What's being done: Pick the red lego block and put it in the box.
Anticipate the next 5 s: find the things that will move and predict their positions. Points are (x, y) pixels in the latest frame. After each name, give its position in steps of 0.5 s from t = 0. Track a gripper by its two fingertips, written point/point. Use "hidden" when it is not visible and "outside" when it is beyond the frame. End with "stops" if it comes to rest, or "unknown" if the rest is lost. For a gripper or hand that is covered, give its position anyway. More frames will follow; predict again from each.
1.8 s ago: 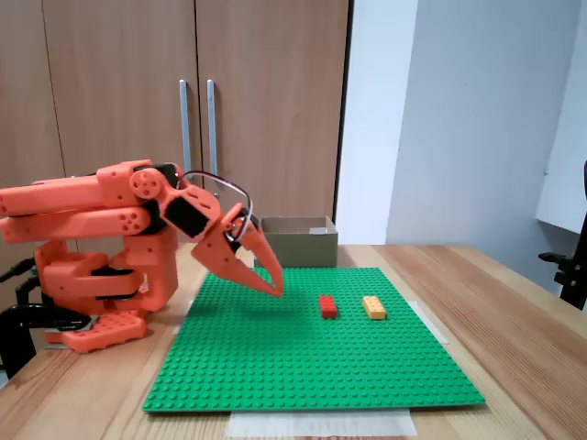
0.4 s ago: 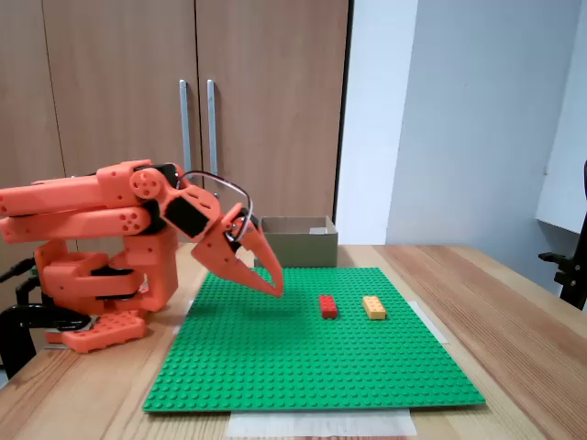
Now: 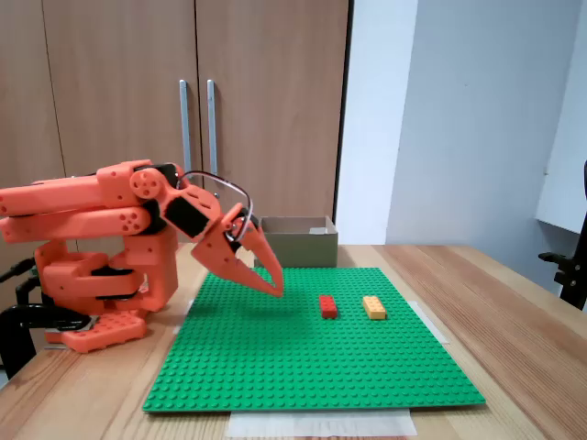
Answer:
gripper: (278, 305)/(278, 305) (278, 305)/(278, 305) (278, 305)/(278, 305) (278, 305)/(278, 305) (278, 305)/(278, 305) (278, 305)/(278, 305) (278, 305)/(278, 305) (278, 305)/(278, 305) (277, 306)/(277, 306) (280, 296)/(280, 296) (295, 286)/(295, 286)

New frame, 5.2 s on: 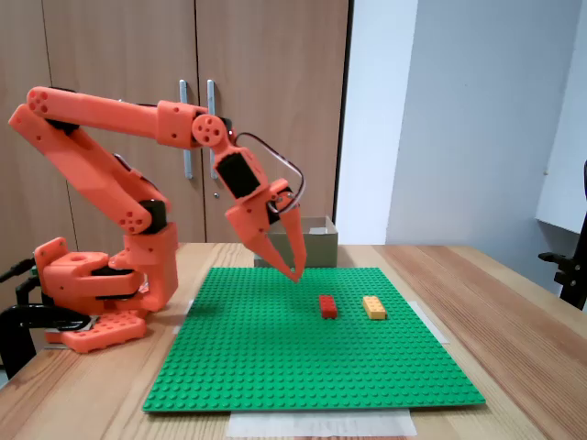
gripper: (299, 283)/(299, 283) (311, 277)/(311, 277) (319, 283)/(319, 283) (325, 287)/(325, 287) (318, 294)/(335, 291) (310, 304)/(343, 303) (311, 307)/(343, 307) (316, 309)/(344, 308) (318, 311)/(339, 310) (319, 312)/(332, 311) (319, 312)/(330, 311)

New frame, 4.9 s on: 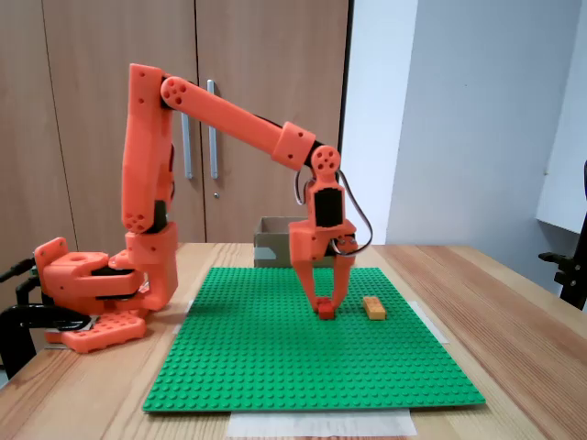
red lego block: (326, 308) (326, 291) (317, 244) (305, 200) (295, 174) (296, 177) (297, 185) (292, 203) (293, 220) hidden hidden
gripper: (319, 313)/(330, 312) (321, 294)/(332, 293) (313, 250)/(323, 247) (304, 196)/(312, 192) (291, 177)/(297, 172) (291, 185)/(297, 180) (293, 189)/(298, 185) (288, 209)/(293, 205) (287, 227)/(292, 223) (290, 241)/(295, 238) (290, 252)/(295, 249)

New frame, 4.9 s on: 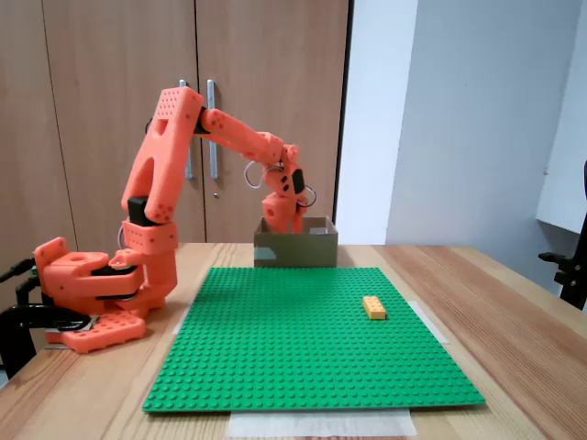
gripper: (290, 253)/(294, 250) (293, 252)/(297, 249) (290, 255)/(296, 251) (291, 251)/(298, 246) (300, 211)/(303, 209) (335, 157)/(335, 157) (369, 108)/(369, 108) (366, 108)/(366, 108) (326, 168)/(326, 168) (309, 232)/(309, 232) (303, 281)/(303, 281)

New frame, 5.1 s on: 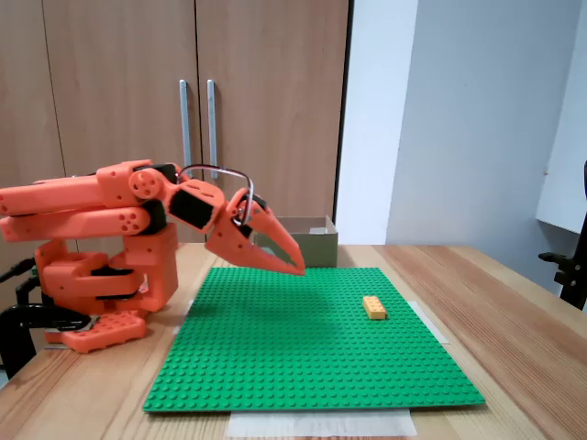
gripper: (301, 287)/(301, 287) (284, 305)/(284, 305) stops

